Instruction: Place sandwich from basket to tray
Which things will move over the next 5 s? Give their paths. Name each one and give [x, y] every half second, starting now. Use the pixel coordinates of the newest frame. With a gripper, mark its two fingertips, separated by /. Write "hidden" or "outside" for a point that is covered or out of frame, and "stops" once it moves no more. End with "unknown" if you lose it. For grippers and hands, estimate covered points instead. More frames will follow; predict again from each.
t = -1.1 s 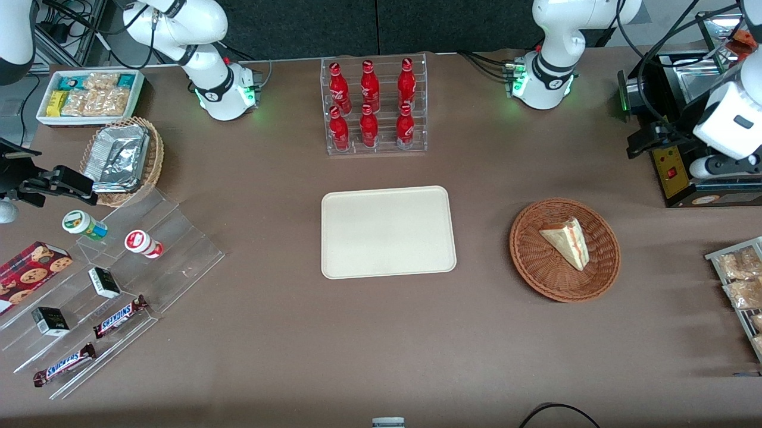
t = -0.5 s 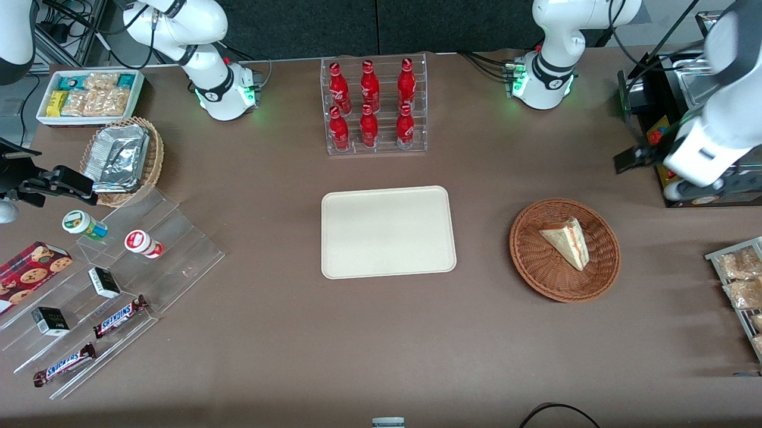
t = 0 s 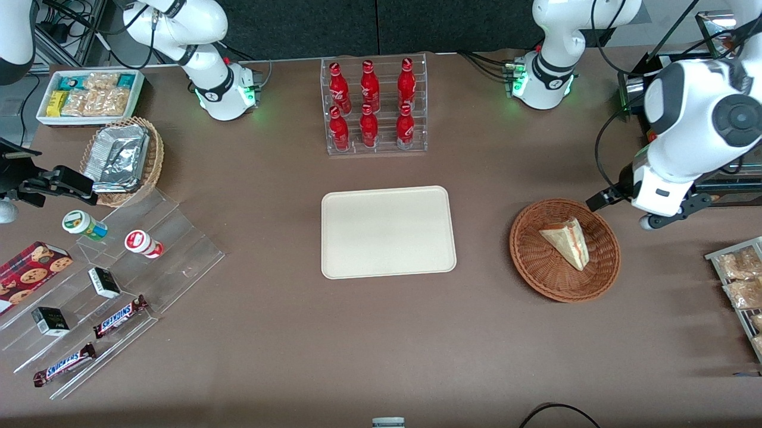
triangular sandwich: [568, 241] [568, 241] [568, 241] [568, 241] [568, 241] [562, 241] [525, 237] [449, 233] [409, 235] [400, 233] [399, 232]
gripper: [592, 208]/[625, 193] [581, 228]/[606, 207] [571, 242]/[593, 221] [559, 242]/[581, 222] [561, 238]/[571, 227] [562, 232]/[566, 228] [523, 222]/[529, 219] [441, 211]/[447, 209] [406, 219]/[411, 218] [397, 216]/[402, 215] [399, 218]/[404, 217]

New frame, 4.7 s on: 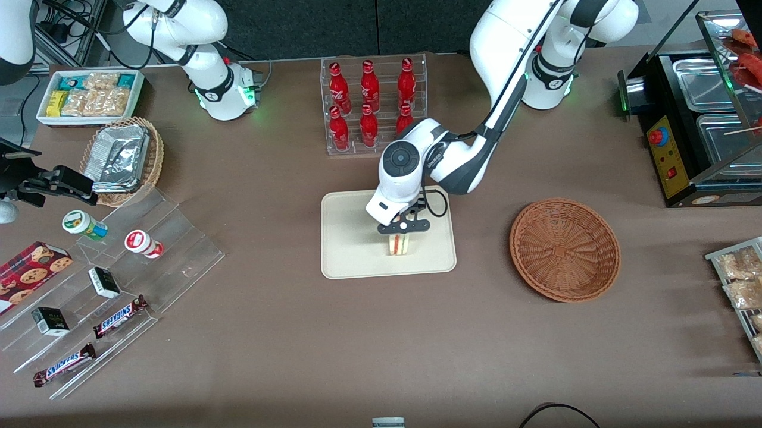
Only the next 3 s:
gripper: [397, 217]/[403, 216] [398, 218]/[403, 218] [385, 222]/[410, 218] [380, 223]/[414, 218] [431, 240]/[468, 233] [493, 248]/[532, 241] [562, 223]/[604, 217]

